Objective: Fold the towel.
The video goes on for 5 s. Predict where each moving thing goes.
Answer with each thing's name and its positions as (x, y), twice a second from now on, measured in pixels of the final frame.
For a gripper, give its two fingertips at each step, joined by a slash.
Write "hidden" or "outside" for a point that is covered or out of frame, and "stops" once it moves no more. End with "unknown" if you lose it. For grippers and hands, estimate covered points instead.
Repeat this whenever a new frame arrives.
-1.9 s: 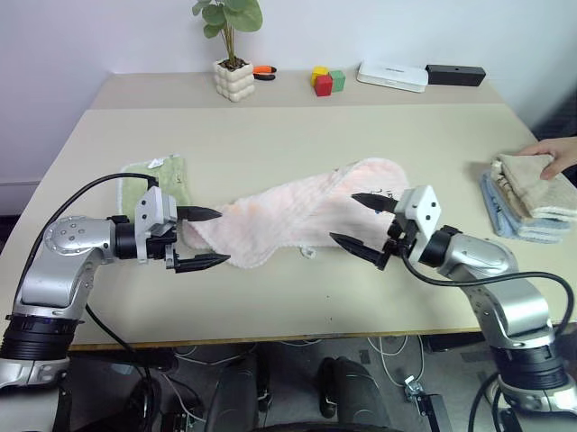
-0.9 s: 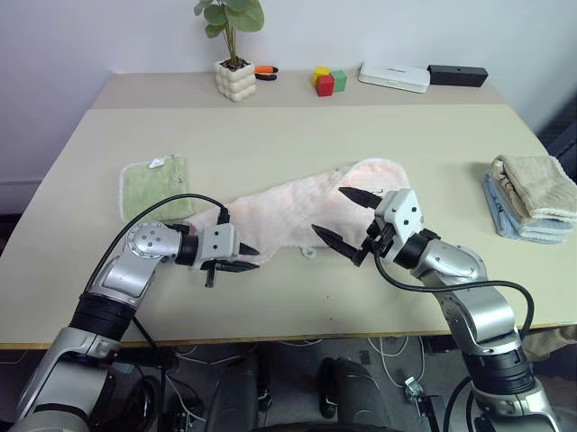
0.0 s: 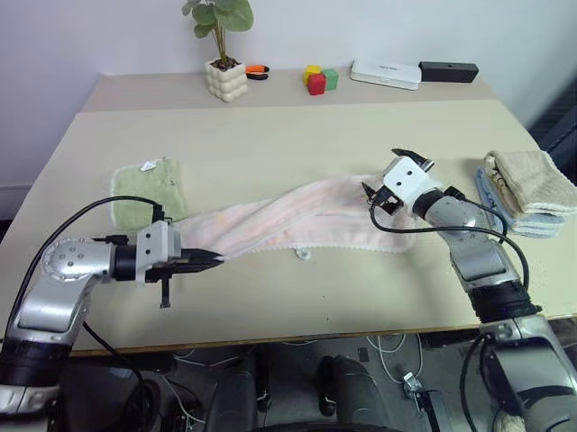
pink towel: (302, 220) (296, 223) (294, 223) (292, 223) (291, 221) (290, 183) (282, 87) (292, 163) (295, 197) (291, 198) (288, 192)
left gripper: (223, 256)/(225, 262) (220, 265)/(221, 271) (220, 268)/(222, 274) (220, 271)/(222, 276) (215, 251)/(218, 256) (186, 142)/(190, 146) (143, 41)/(148, 47) (174, 158)/(176, 163) (183, 204)/(185, 209) (184, 184)/(186, 188) (181, 163)/(189, 169)
right gripper: (391, 149)/(362, 183) (394, 155)/(376, 189) (394, 161)/(384, 194) (388, 167)/(386, 194) (389, 174)/(390, 179) (414, 131)/(415, 136) (432, 54)/(432, 60) (420, 167)/(423, 173) (418, 205)/(421, 211) (411, 181)/(413, 186) (404, 158)/(404, 168)

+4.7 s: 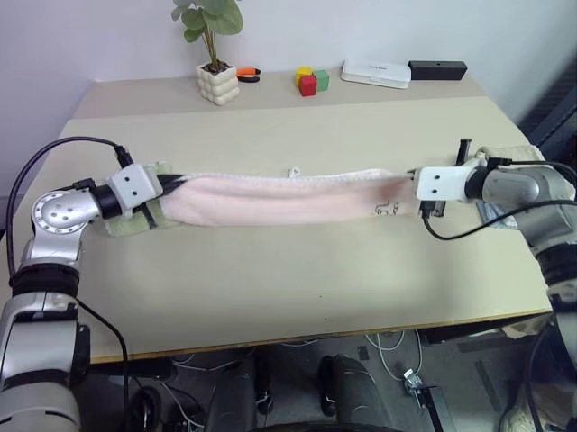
pink towel: (290, 199) (288, 191) stops
left gripper: (185, 175)/(187, 180) (174, 160)/(187, 167) (158, 153)/(183, 162) (142, 146)/(179, 157) (179, 149)/(204, 156) (215, 153)/(229, 155) (234, 160)/(239, 159) (194, 179)/(200, 179) (191, 165)/(215, 172) (205, 163)/(233, 184) (225, 179)/(243, 211)
right gripper: (408, 171)/(410, 176) (404, 152)/(401, 166) (405, 137)/(394, 162) (414, 118)/(392, 153) (380, 128)/(365, 152) (347, 138)/(338, 150) (332, 150)/(328, 153) (386, 163)/(382, 166) (435, 160)/(402, 165) (429, 171)/(393, 173) (387, 189)/(373, 184)

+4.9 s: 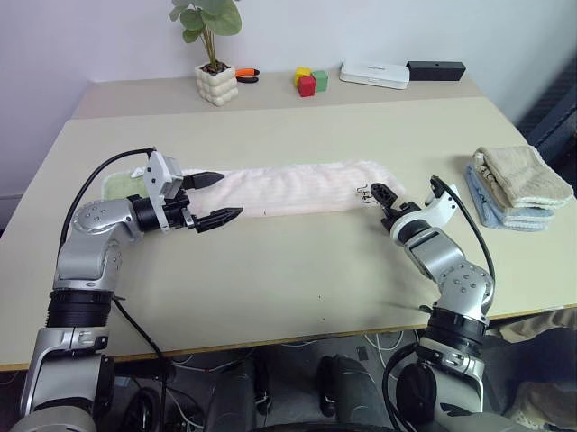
pink towel: (288, 190) (288, 190) (301, 191) (323, 194) (306, 194) (294, 194) (282, 194) stops
left gripper: (225, 176)/(243, 209) (225, 189)/(243, 221) (222, 187)/(241, 219) (215, 179)/(234, 210) (214, 182)/(235, 212) (214, 185)/(235, 215) (214, 188)/(235, 218) (217, 194)/(239, 223) (206, 226)/(234, 233) (216, 212)/(231, 212) (225, 202)/(232, 191)
right gripper: (389, 190)/(373, 185) (379, 184)/(372, 181) (401, 187)/(396, 189) (422, 177)/(417, 178) (374, 170)/(364, 181) (338, 170)/(320, 191) (301, 170)/(276, 201) (303, 169)/(300, 173) (311, 178)/(300, 186) (324, 153)/(303, 175) (333, 136)/(306, 166)

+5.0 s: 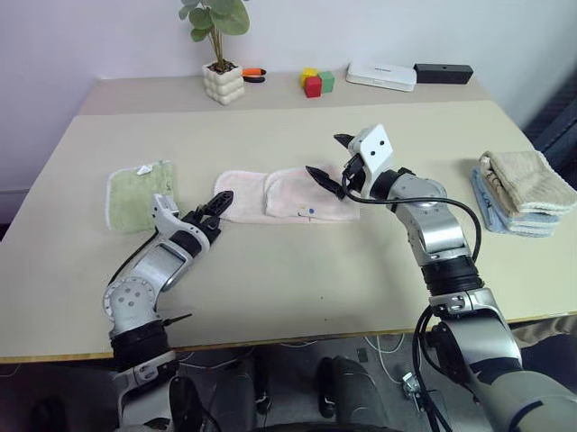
pink towel: (285, 194) (291, 193) (312, 186) (336, 186) (338, 186) (338, 186) (338, 186) (333, 187) (328, 187) (323, 187) (323, 187)
left gripper: (225, 202)/(232, 191) (230, 194)/(234, 190) (284, 157)/(288, 157) (349, 199)/(355, 204) (352, 200)/(368, 222) (358, 203)/(375, 234) (370, 190)/(385, 228) (346, 172)/(361, 194) (326, 171)/(334, 178) (313, 172)/(317, 172) (310, 170)/(316, 170)
right gripper: (333, 136)/(306, 166) (368, 172)/(350, 208) (384, 173)/(363, 208) (402, 167)/(377, 200) (406, 165)/(379, 197) (414, 150)/(383, 181) (421, 138)/(388, 165) (391, 144)/(367, 161) (349, 163)/(340, 171) (332, 172)/(328, 175) (329, 168)/(325, 172)

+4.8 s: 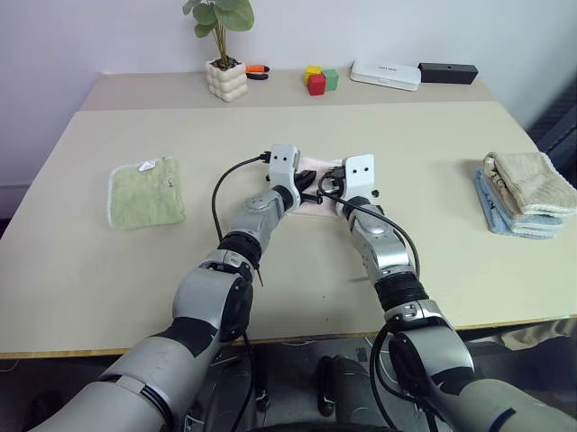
pink towel: (323, 187) (323, 187) (323, 187) (323, 187) (323, 187) (323, 187) (327, 188) (337, 188) (327, 172) (264, 128) (182, 99)
left gripper: (311, 171)/(316, 171) (309, 167)/(315, 167) (285, 131)/(311, 129) (269, 129)/(299, 127) (276, 162)/(291, 163) (291, 185)/(297, 185) (307, 192)/(316, 187) (315, 195)/(322, 192) (307, 179)/(311, 177) (252, 132)/(256, 129) (177, 106)/(181, 102)
right gripper: (330, 170)/(326, 174) (327, 166)/(324, 169) (366, 141)/(345, 140) (377, 127)/(345, 135) (367, 147)/(338, 172) (376, 161)/(352, 193) (388, 163)/(362, 197) (413, 179)/(389, 213) (421, 183)/(398, 219) (402, 174)/(381, 210) (389, 170)/(370, 205)

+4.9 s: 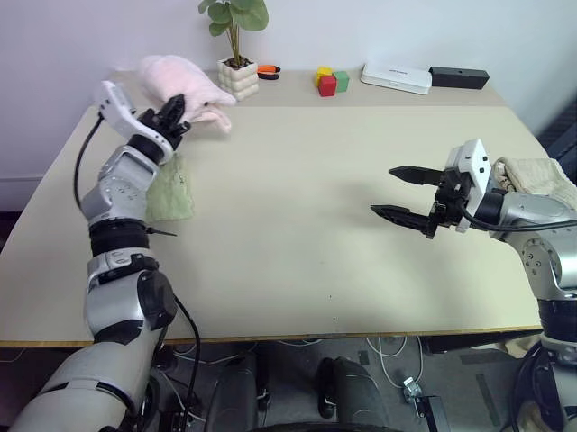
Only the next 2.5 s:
pink towel: (185, 93) (170, 124) (156, 156) (143, 181) (139, 182) (138, 183)
left gripper: (179, 98)/(183, 95) (168, 136)/(171, 132) (156, 173)/(160, 170) (149, 204)/(157, 197) (160, 219)/(184, 206) (200, 192)/(231, 201)

